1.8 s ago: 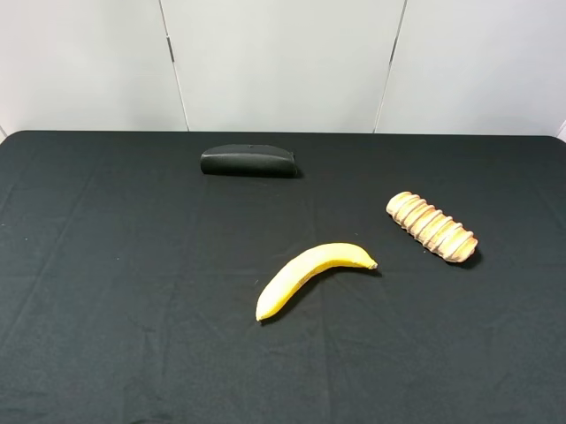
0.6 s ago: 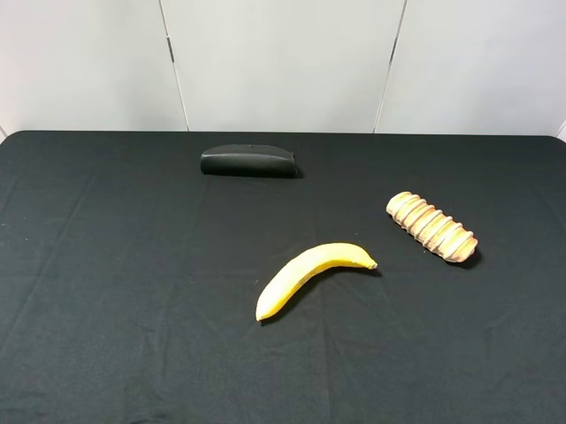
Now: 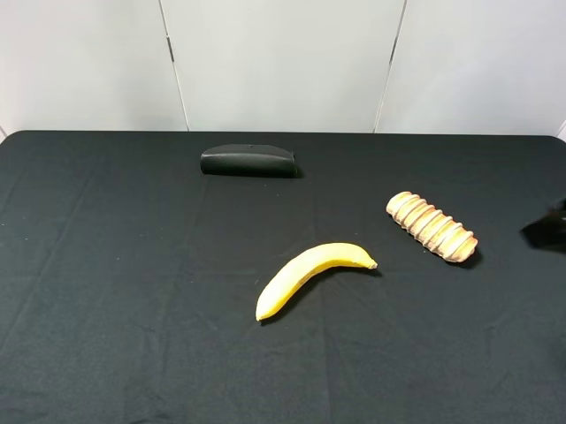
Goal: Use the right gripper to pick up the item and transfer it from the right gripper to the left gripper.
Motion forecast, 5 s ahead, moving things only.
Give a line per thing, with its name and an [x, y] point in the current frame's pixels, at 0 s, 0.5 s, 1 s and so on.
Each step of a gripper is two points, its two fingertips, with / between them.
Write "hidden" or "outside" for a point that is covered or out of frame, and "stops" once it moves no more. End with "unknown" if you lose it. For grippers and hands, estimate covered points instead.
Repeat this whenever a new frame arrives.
ridged bread roll: [432, 227] [432, 227] [432, 227] [432, 227] [432, 227] [432, 227] [432, 227] [431, 225] [432, 221] [438, 188] [446, 172]
right gripper: [524, 237]/[544, 217] [463, 239]/[486, 222] [440, 246]/[464, 230] [450, 250]/[476, 235] [448, 252]/[477, 237] [447, 261]/[475, 247] [445, 270]/[472, 256] [447, 263]/[465, 250] [449, 254]/[462, 239] [455, 218]/[467, 200] [468, 206]/[480, 182]

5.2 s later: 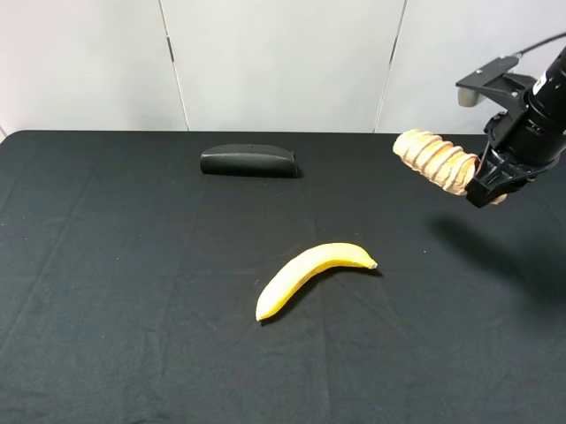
ridged bread roll: [448, 168] [394, 185] [377, 216] [352, 240] [347, 230] [335, 196] [324, 175] [323, 175] [322, 176] [320, 174] [317, 163]
left gripper: outside outside outside outside [20, 233]/[12, 286] [84, 118]/[90, 200] [142, 45]/[158, 146] [206, 82]/[210, 172] [231, 96]/[227, 183] [246, 96]/[239, 184] [289, 90]/[270, 176]
right gripper: [473, 203]/[484, 178] [432, 218]/[440, 189] [423, 245]/[428, 215] [403, 264]/[407, 232] [400, 254]/[404, 221] [388, 225]/[394, 190] [377, 207]/[386, 171] [376, 208]/[385, 172] [375, 209]/[384, 173] [374, 209]/[383, 172] [374, 202]/[383, 165]

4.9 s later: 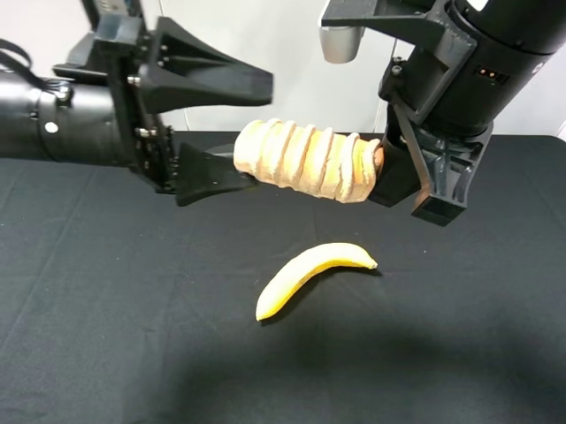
left gripper: [272, 87]/[258, 175] [338, 100]/[306, 180] [329, 121]/[306, 172] [323, 136]/[306, 166] [320, 140]/[305, 163] stops
right gripper: [375, 202]/[384, 165] [370, 202]/[379, 165] [369, 201]/[379, 164] [369, 201]/[378, 163] [365, 209]/[385, 158] [358, 227]/[398, 147] outside outside outside outside outside

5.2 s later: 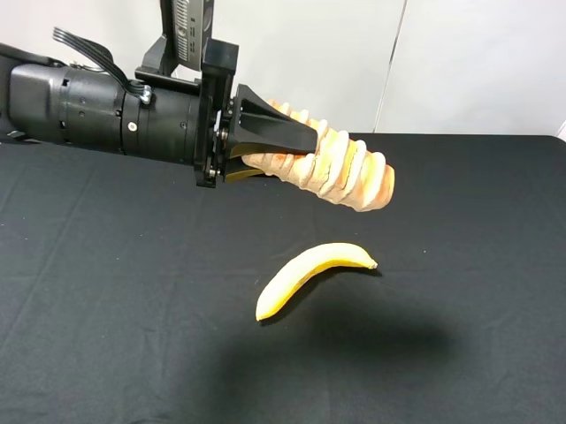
ridged bread roll: [317, 158] [317, 158] [317, 158] [312, 154] [307, 149] [280, 115] [232, 105] [196, 142] [201, 166] [207, 177] [214, 187]
left gripper: [317, 140]/[303, 162] [317, 140]/[303, 162] [317, 140]/[303, 162] [312, 138]/[299, 157] [308, 136]/[294, 153] [285, 104]/[269, 118] [239, 96]/[221, 105] [205, 134]/[186, 139] [213, 157]/[189, 162] [228, 164]/[192, 171] [243, 170]/[194, 180]

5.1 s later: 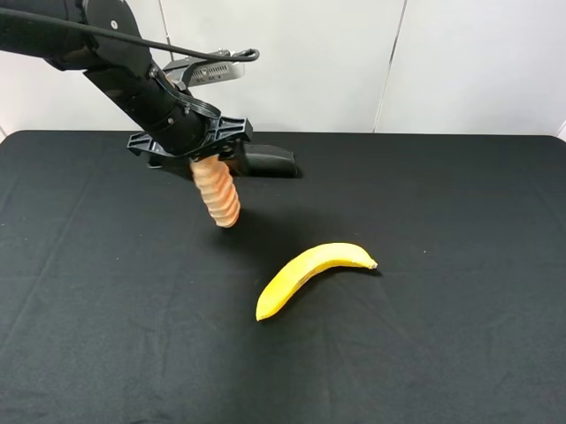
ridged bread roll: [215, 189] [208, 189] [188, 200] [164, 216] stops
left gripper: [245, 171]/[195, 181] [248, 170]/[183, 179] [232, 157]/[161, 163] [194, 147]/[113, 145] [122, 140]/[39, 130] outside outside outside outside outside outside

